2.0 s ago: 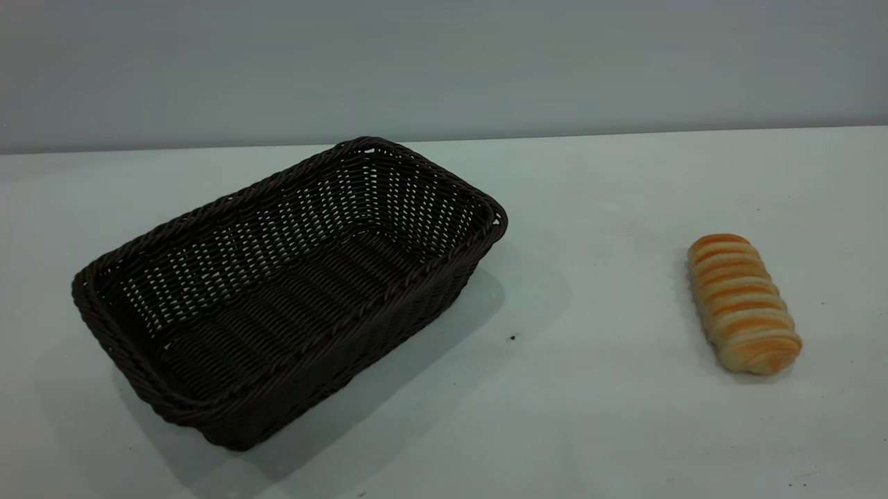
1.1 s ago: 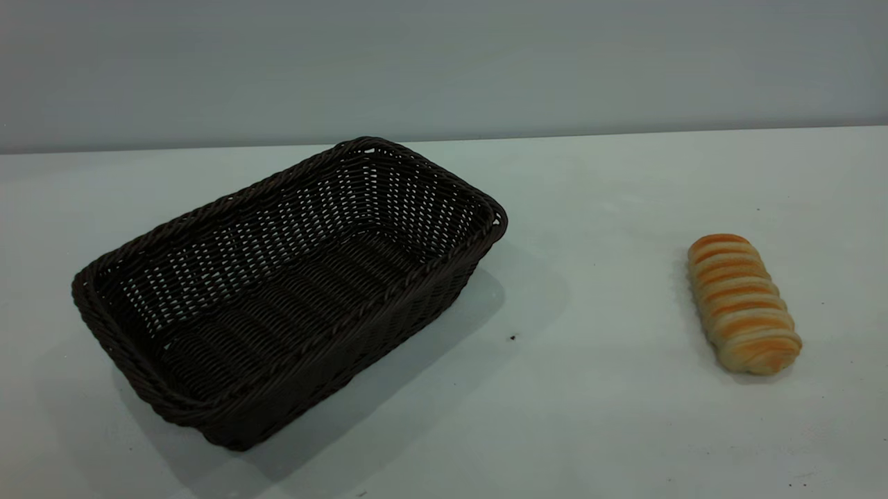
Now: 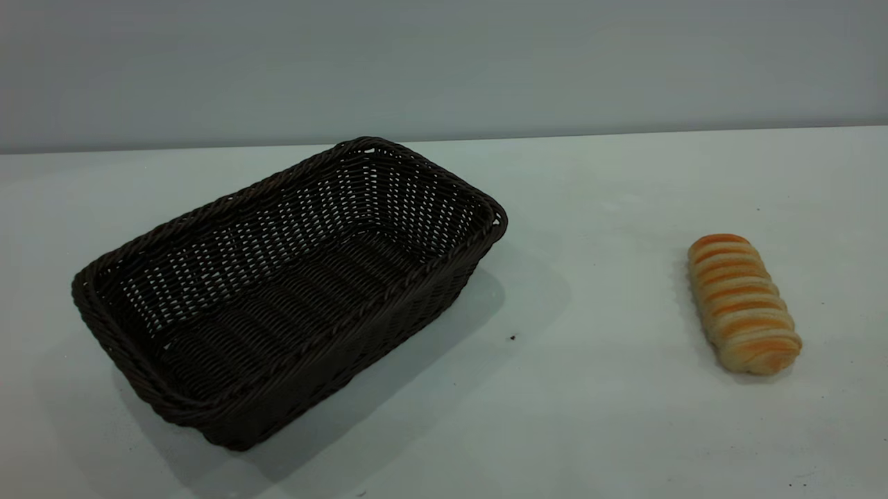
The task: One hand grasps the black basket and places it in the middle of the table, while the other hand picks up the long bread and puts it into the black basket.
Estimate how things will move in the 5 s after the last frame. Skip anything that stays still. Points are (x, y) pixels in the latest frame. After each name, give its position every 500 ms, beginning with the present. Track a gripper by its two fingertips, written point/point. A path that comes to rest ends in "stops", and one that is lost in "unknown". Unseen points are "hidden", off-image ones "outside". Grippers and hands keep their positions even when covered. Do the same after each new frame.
black wicker basket: (289, 290) (289, 290) (289, 290) (289, 290) (289, 290) (289, 290) (294, 291) (316, 296) (338, 301) (346, 271) (359, 239)
robot's left gripper: outside outside outside outside/(35, 260) (44, 339)/(110, 291) (56, 343)/(119, 295) (71, 361)/(132, 314) (127, 367)/(185, 325) (183, 390)/(210, 370) (185, 340)/(209, 325) (174, 245)/(201, 238)

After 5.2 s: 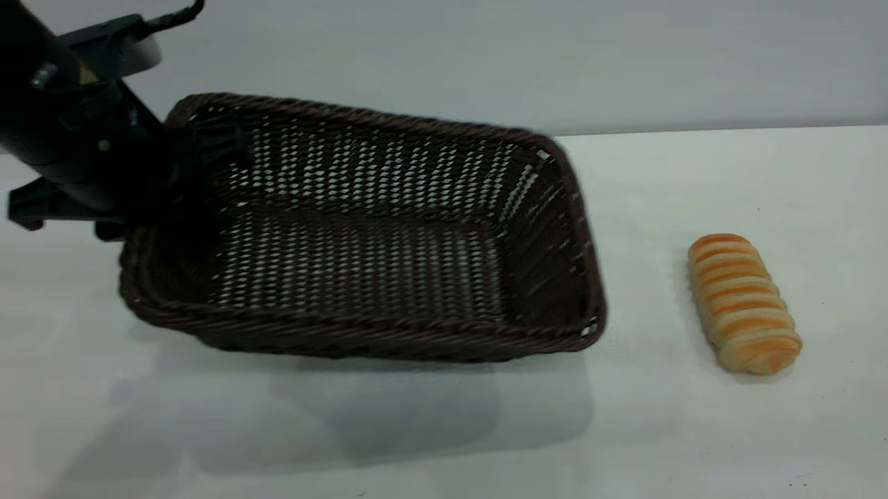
black wicker basket: (365, 231) (402, 272) (414, 289) (419, 299) (424, 308) stops
robot's left gripper: (196, 240)/(223, 232) (238, 279)/(264, 272) (252, 328)/(277, 321) (245, 334)/(285, 316) (227, 351)/(291, 316) (221, 299)/(283, 259) (207, 221)/(269, 175) outside outside outside outside
robot's right gripper: outside outside outside outside outside outside outside outside (846, 192)/(872, 194) (814, 219)/(858, 210) (795, 285)/(851, 277)

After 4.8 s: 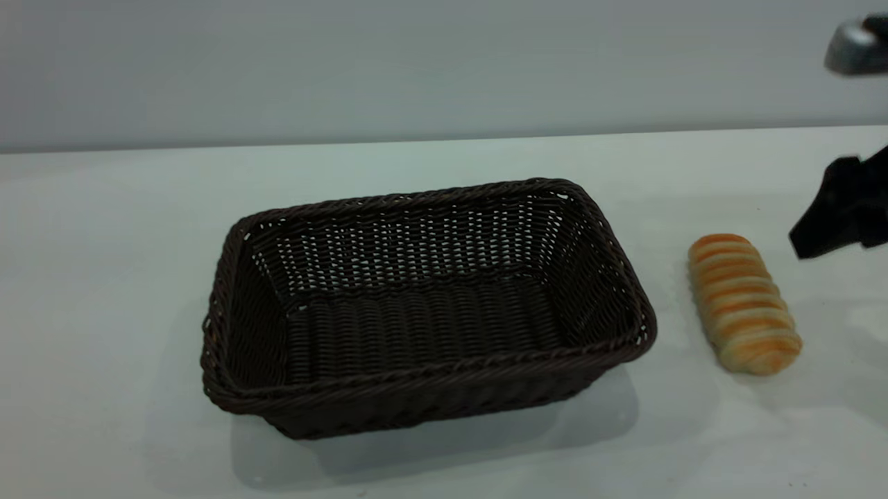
long striped bread: (744, 304) (744, 303) (745, 296) (747, 289) (735, 178) (614, 114) (472, 199) (452, 229) (460, 263) (466, 282) (468, 283)
robot's right gripper: (807, 246)/(865, 235) (759, 330)/(812, 317) (728, 337)/(778, 319) (759, 360)/(782, 349) (777, 226)/(783, 224) (575, 153)/(579, 151) (498, 253)/(501, 250) (477, 283)/(484, 278) (456, 258)/(495, 225) outside outside

